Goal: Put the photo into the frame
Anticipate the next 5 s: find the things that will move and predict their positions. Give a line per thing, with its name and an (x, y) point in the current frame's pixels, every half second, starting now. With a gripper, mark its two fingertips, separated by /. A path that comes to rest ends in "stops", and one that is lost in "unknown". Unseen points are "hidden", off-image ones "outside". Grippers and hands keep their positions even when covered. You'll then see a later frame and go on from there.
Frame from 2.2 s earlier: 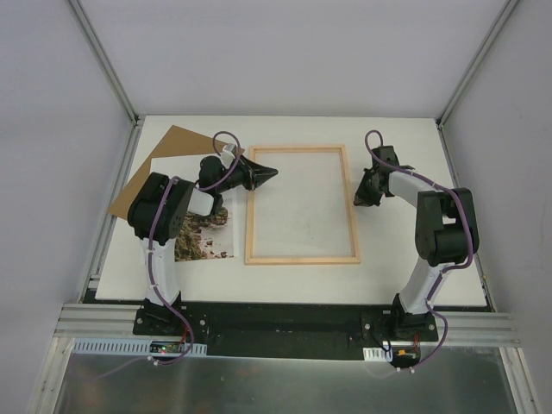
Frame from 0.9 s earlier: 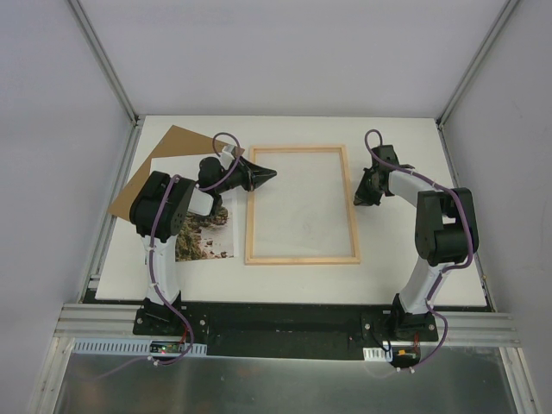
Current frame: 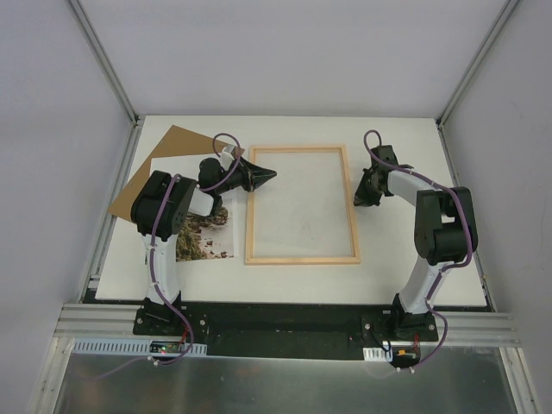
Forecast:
robot's left gripper: (275, 171)/(275, 170) (274, 172)/(274, 171) (274, 174)/(274, 173) (274, 175)/(274, 174) (272, 178)/(272, 177) (272, 181)/(272, 180) stops

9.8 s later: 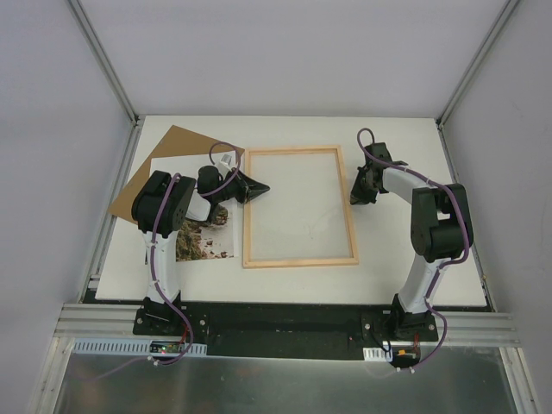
robot's left gripper: (269, 186)/(269, 185) (269, 184)/(269, 184) (269, 184)/(269, 183) (268, 187)/(269, 185) (268, 189)/(271, 183) (264, 191)/(271, 182) (258, 191)/(269, 180) (244, 191)/(259, 181) (239, 196)/(250, 190) (243, 196)/(250, 194) (244, 195)/(252, 193)

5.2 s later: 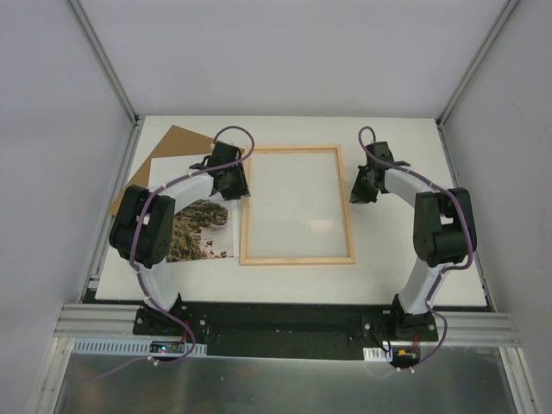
wooden picture frame: (296, 204) (298, 204) (303, 204) (322, 204) (336, 200) stops
clear glazing sheet: (296, 204) (298, 204) (303, 204) (322, 204) (336, 200) stops
robot's left gripper: (240, 195)/(249, 193) (242, 196)/(249, 194) (251, 197)/(255, 196) (269, 197)/(273, 197) (285, 189)/(289, 189) (286, 190)/(294, 190) (217, 176)/(236, 170) (188, 214)/(211, 205) (186, 217)/(210, 209) (186, 217)/(210, 210) (194, 218)/(218, 212)
robot's right gripper: (352, 200)/(353, 201) (352, 200)/(354, 201) (356, 197)/(357, 198) (363, 194)/(365, 194) (365, 193)/(367, 194) (362, 192)/(366, 194) (311, 185)/(320, 186) (252, 188)/(260, 190) (234, 184)/(242, 188) (225, 181)/(231, 185) (229, 187)/(229, 187)

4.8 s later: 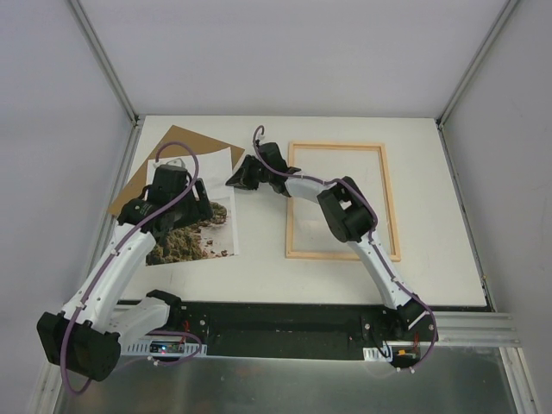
landscape photo with white back: (191, 207) (206, 220) (221, 227) (230, 230) (236, 228) (243, 230) (266, 223) (279, 207) (266, 201) (282, 199) (303, 198)
robot's left gripper: (189, 219)/(212, 212) (216, 209)/(241, 209) (246, 210)/(270, 214) (251, 214)/(270, 218) (256, 217)/(268, 219) (265, 221)/(266, 221) (279, 207)/(281, 208) (301, 169)/(303, 169) (233, 167)/(234, 167) (255, 186)/(256, 186) (267, 191)/(268, 190)
robot's right gripper: (227, 184)/(228, 184) (240, 187)/(240, 187) (253, 190)/(253, 190) (260, 193)/(260, 193) (265, 191)/(265, 191) (268, 193)/(269, 194) (287, 168)/(305, 182) (384, 153)/(403, 171) (375, 182)/(397, 198) (373, 191)/(397, 206) (371, 191)/(395, 205)

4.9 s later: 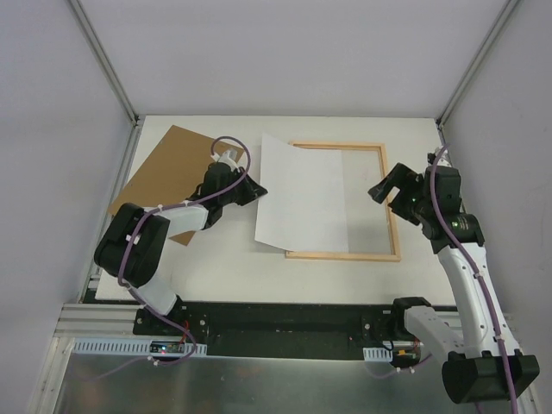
landscape photo with white back: (301, 198) (316, 198) (333, 198) (343, 198) stops
robot's left gripper: (266, 190)/(266, 189) (281, 189)/(282, 189) (296, 191)/(296, 190) (305, 193)/(306, 192) (306, 193)/(307, 192) (305, 193)/(306, 192) (305, 195)/(308, 193) (295, 195)/(304, 192) (261, 190)/(270, 186) (228, 201)/(237, 197) (196, 208)/(204, 204)
robot's right gripper: (371, 191)/(396, 205) (370, 189)/(395, 203) (369, 190)/(394, 203) (369, 190)/(395, 203) (369, 191)/(394, 203) (368, 191)/(394, 203) (368, 191)/(394, 203) (367, 191)/(392, 203) (348, 201)/(373, 210) (322, 209)/(342, 213) (296, 213)/(313, 213)

